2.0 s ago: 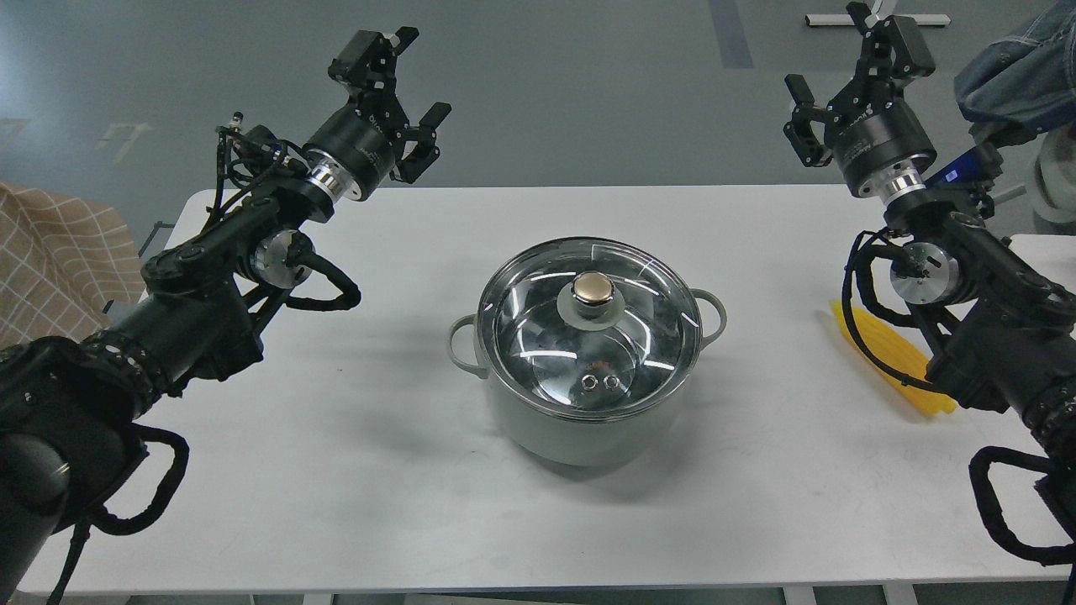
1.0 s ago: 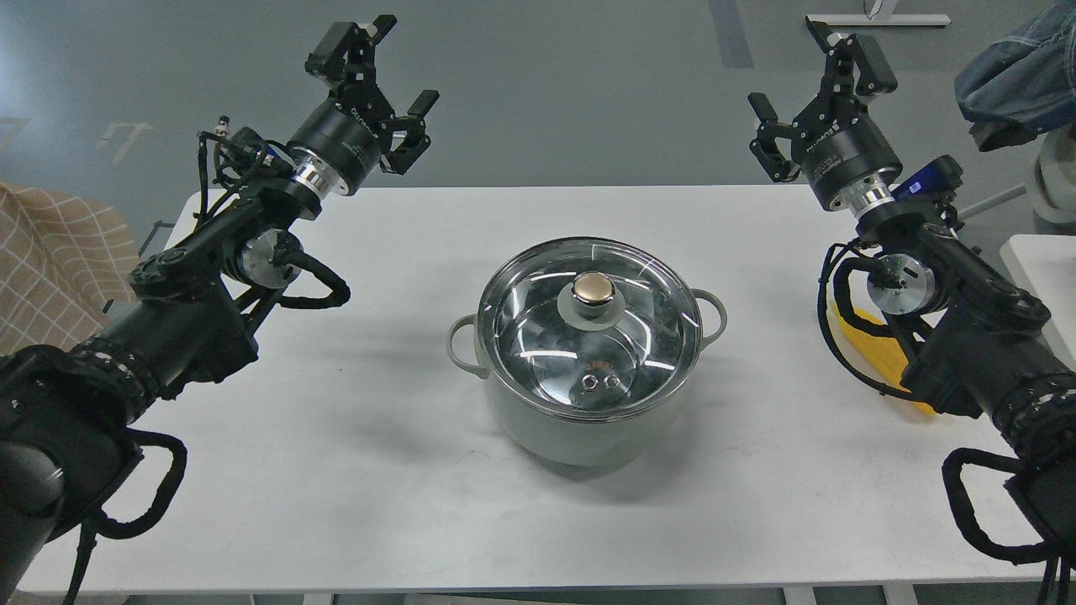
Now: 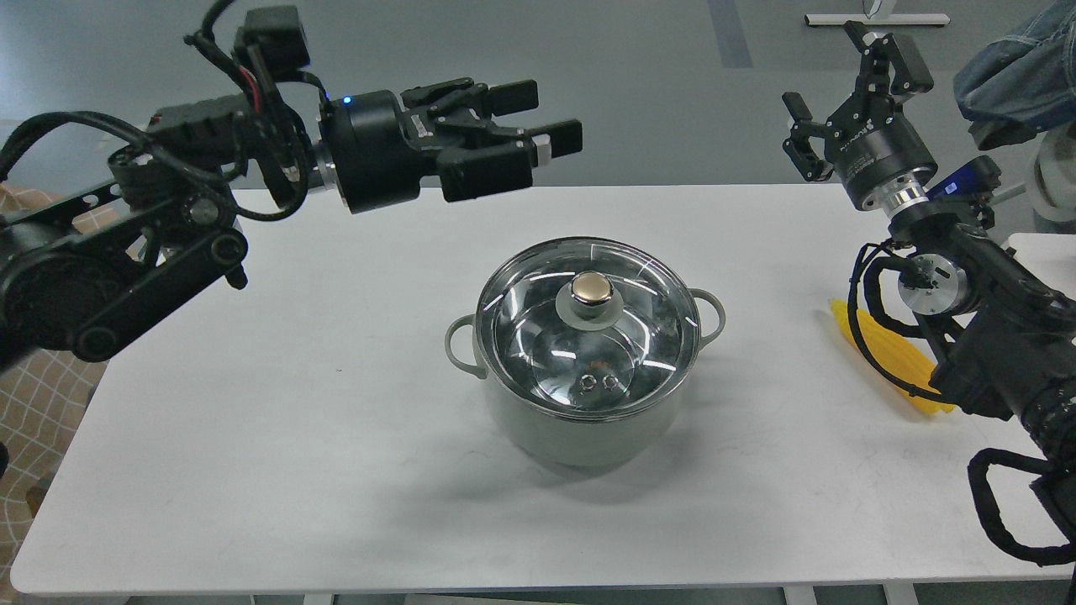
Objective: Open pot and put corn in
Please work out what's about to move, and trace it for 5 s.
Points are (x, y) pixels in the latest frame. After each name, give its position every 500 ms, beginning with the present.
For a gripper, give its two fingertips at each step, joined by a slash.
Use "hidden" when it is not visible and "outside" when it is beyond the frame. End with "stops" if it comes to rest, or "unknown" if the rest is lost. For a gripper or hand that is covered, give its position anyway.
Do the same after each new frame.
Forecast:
glass pot lid with brass knob: (588, 326) (588, 326) (588, 326) (588, 326) (585, 307) (521, 216) (318, 274) (287, 302) (273, 331) (277, 349) (277, 358)
robot's left gripper: (578, 144)/(537, 105) (581, 302)/(549, 234) (613, 305)/(579, 247) (618, 309)/(597, 272) (605, 286)/(604, 284) (519, 162)/(518, 159) (318, 244)/(316, 242) (271, 281)/(267, 279) (277, 308)/(269, 303) (289, 327)/(264, 316) (290, 341)/(237, 320)
robot's right gripper: (849, 32)/(790, 97) (845, 38)/(787, 102) (845, 38)/(787, 102) (847, 38)/(789, 102) (847, 38)/(789, 102) (857, 33)/(798, 98) (855, 47)/(797, 111) (852, 52)/(794, 115) (849, 54)/(792, 117) stops

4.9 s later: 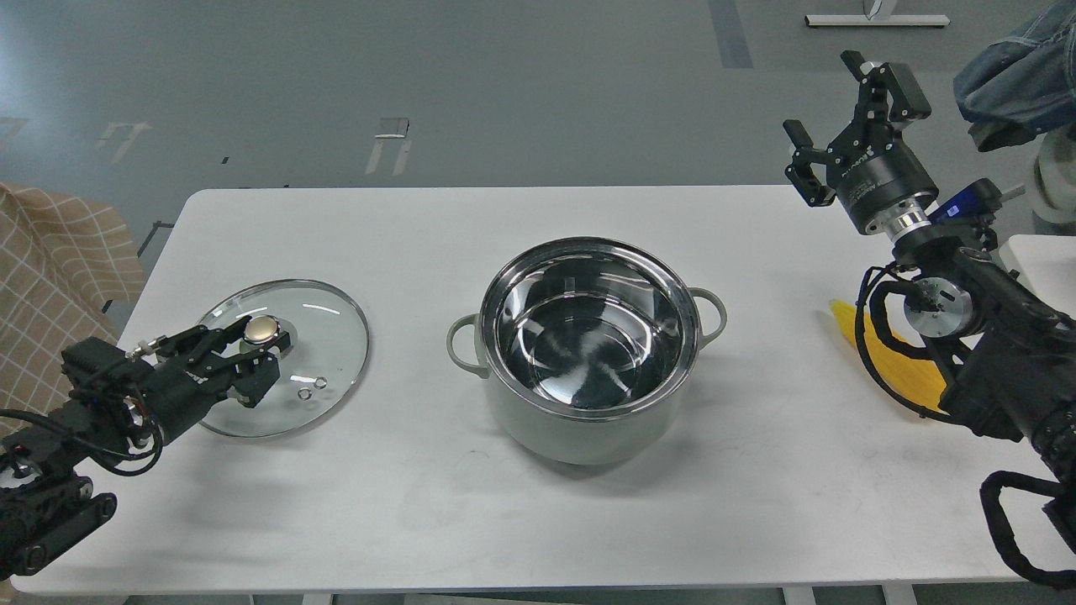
yellow corn cob: (896, 358) (896, 358) (896, 358) (896, 358) (895, 359) (894, 359) (797, 313) (676, 255) (605, 283) (600, 314) (592, 340)
robot's left gripper: (290, 341)/(242, 321) (271, 270)/(216, 261) outside/(227, 23) outside outside outside outside outside outside stops
robot's right gripper: (847, 61)/(791, 124) (854, 60)/(798, 123) (839, 49)/(843, 110) (901, 276)/(963, 266) (875, 355)/(933, 337) (882, 368)/(882, 368) (855, 276)/(855, 276) (683, 194)/(683, 194) (591, 303)/(597, 294) (587, 342)/(611, 305) (565, 326)/(602, 278)

